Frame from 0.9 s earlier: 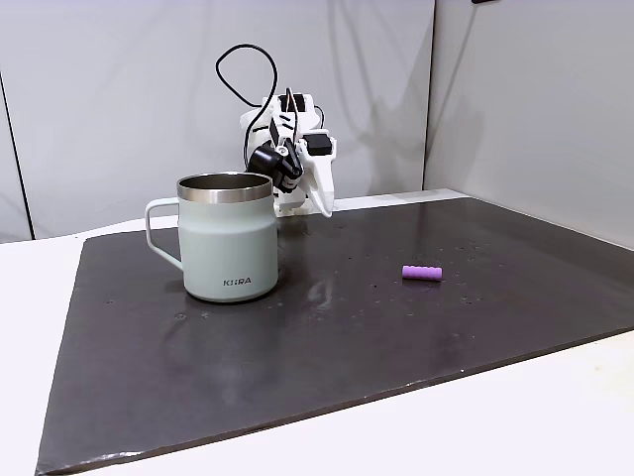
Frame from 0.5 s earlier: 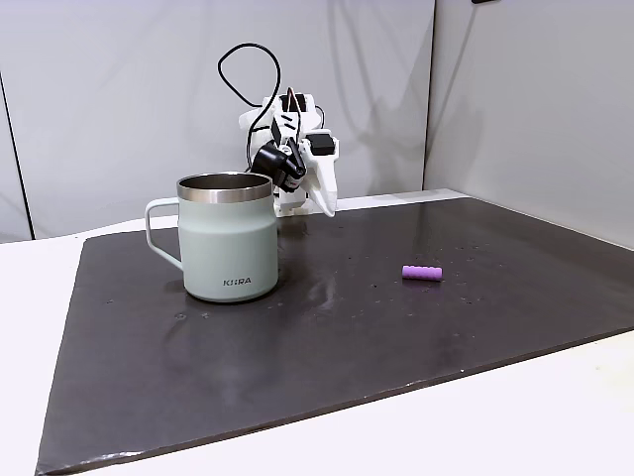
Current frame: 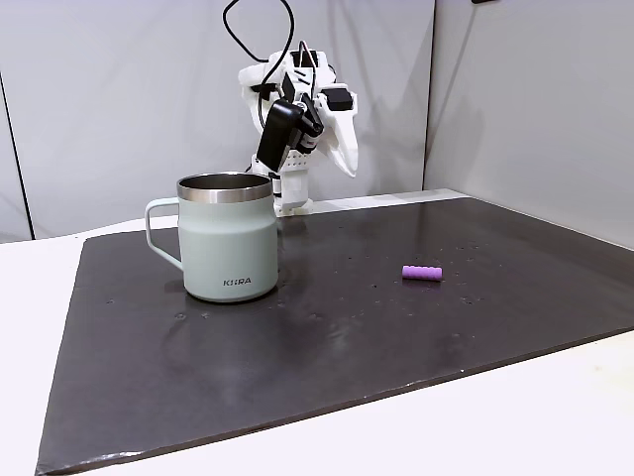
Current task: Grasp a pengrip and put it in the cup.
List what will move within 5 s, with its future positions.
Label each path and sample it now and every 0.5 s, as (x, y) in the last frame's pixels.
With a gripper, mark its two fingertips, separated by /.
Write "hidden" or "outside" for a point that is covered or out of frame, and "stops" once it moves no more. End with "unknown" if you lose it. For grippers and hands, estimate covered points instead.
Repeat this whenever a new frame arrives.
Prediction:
purple pen grip: (422, 273) (422, 273) (422, 273) (422, 273) (422, 273) (421, 270) (390, 240) (319, 175) (247, 122) (227, 125) hidden
white robot gripper: (354, 177)/(350, 175) (373, 203)/(370, 199) (386, 224)/(384, 219) (395, 241)/(393, 236) (411, 263)/(404, 253) (421, 275)/(413, 265) (389, 245)/(387, 240) (317, 178)/(315, 174) (245, 125)/(245, 122) (225, 126)/(225, 123) (227, 102)/(216, 132)

